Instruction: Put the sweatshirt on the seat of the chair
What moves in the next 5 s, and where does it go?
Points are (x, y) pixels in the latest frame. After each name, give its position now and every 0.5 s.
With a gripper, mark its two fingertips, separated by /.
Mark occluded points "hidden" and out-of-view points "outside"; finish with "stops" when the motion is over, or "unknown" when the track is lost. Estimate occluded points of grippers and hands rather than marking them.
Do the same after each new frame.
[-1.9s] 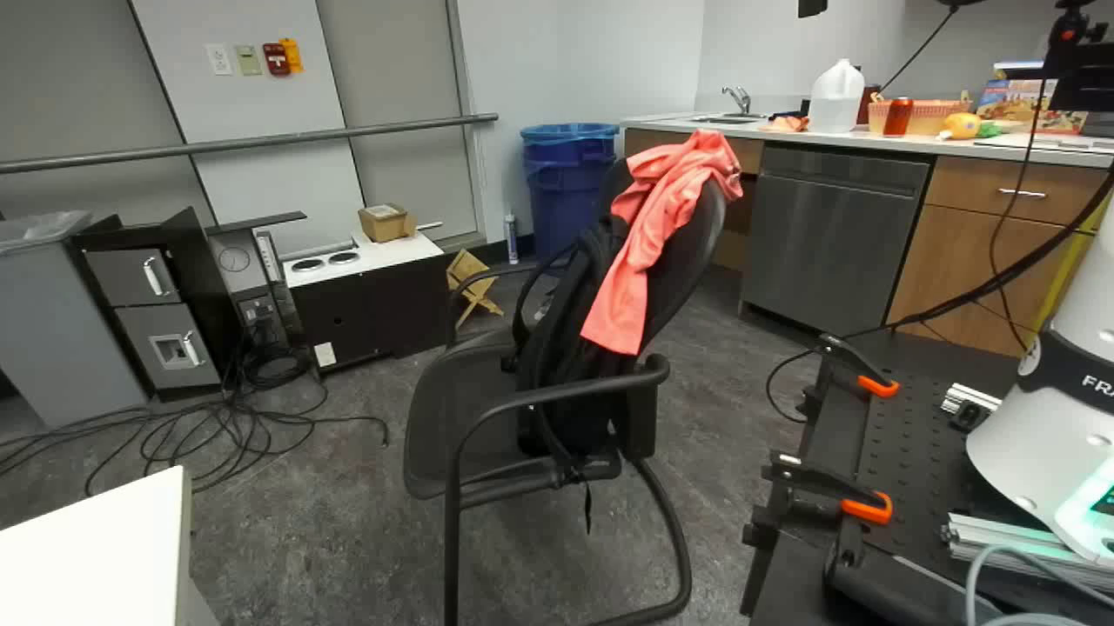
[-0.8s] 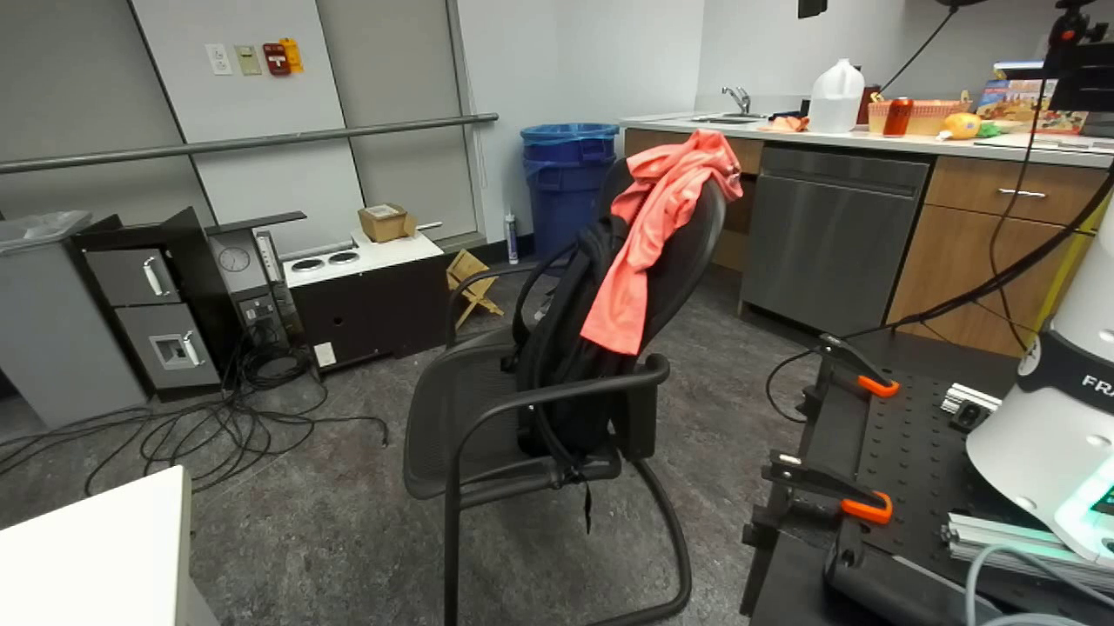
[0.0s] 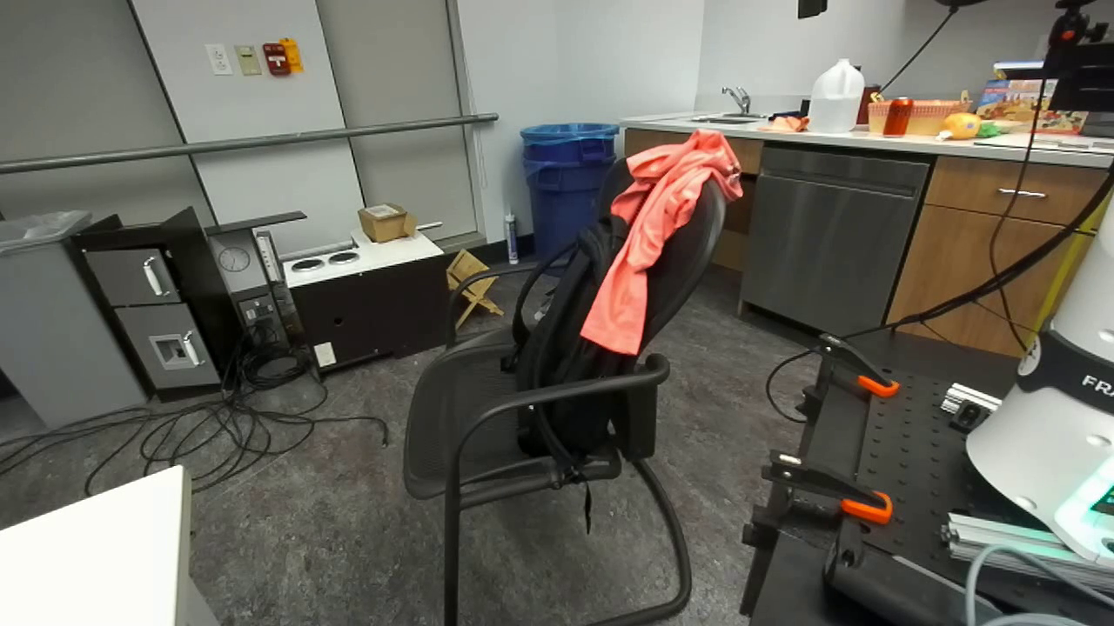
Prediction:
gripper: (818, 11)/(810, 16) (809, 8)/(796, 16) (806, 8)/(789, 17) (799, 10)/(777, 20) (760, 53)/(724, 65) (745, 82)/(704, 94) (755, 101)/(712, 111) (756, 115)/(712, 121) (755, 115)/(711, 122) (748, 128)/(703, 135) (742, 144)/(697, 152)

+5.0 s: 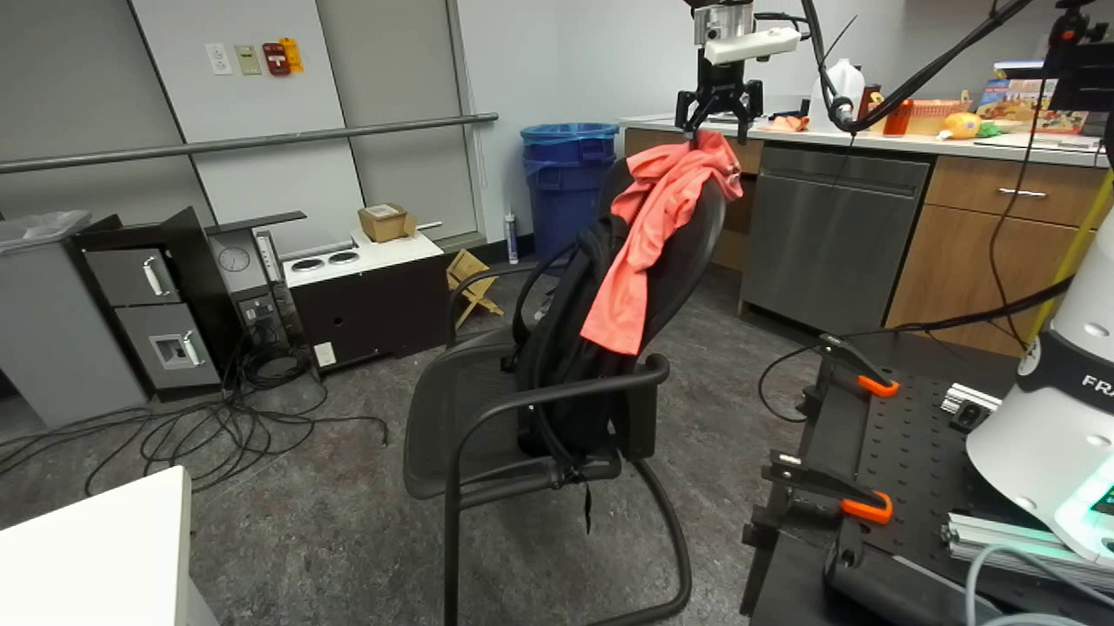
coral pink sweatshirt: (656, 217) (656, 217) (656, 219) (656, 217) (649, 208) (638, 204) (622, 213) (597, 228) (564, 251) (568, 231) (577, 233)
gripper: (742, 144)/(697, 152) (732, 153)/(699, 159) (719, 158)/(712, 160) (712, 146)/(709, 146) (685, 106)/(681, 106) (630, 81)/(626, 80) (576, 99)/(572, 98) (569, 112)/(565, 112) (570, 102)/(565, 101) (571, 67)/(566, 65) (584, 91)/(580, 89)

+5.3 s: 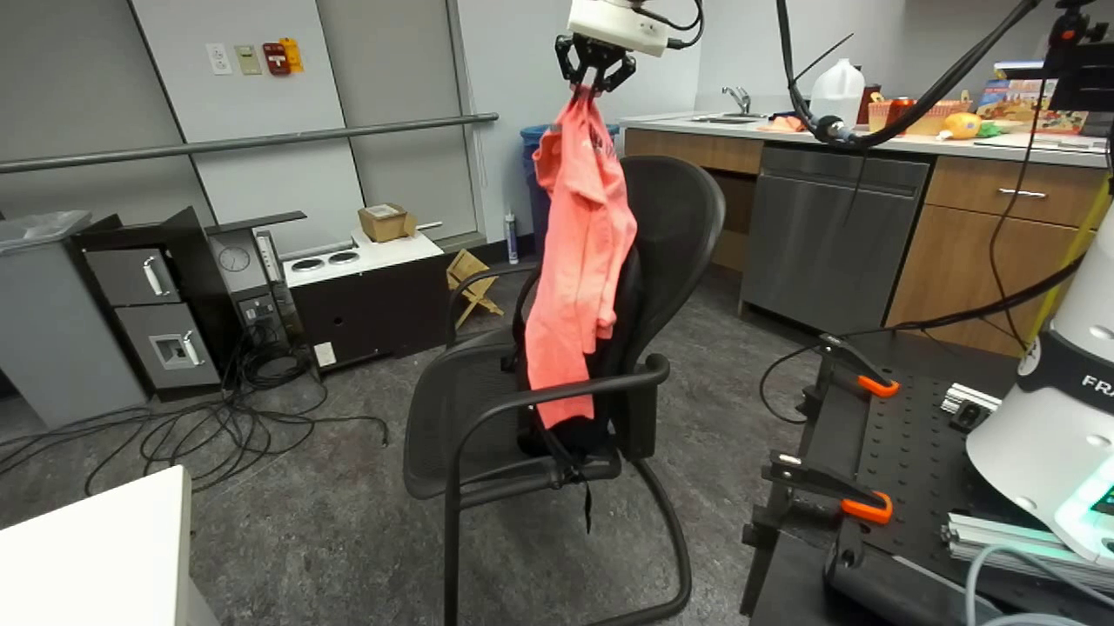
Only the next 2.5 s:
coral pink sweatshirt: (578, 252) (577, 273) (577, 294) (576, 313) stops
gripper: (586, 106)/(575, 102) (603, 113)/(564, 104) (652, 107)/(602, 107) (679, 84)/(628, 87) (688, 76)/(636, 77) (692, 76)/(639, 77)

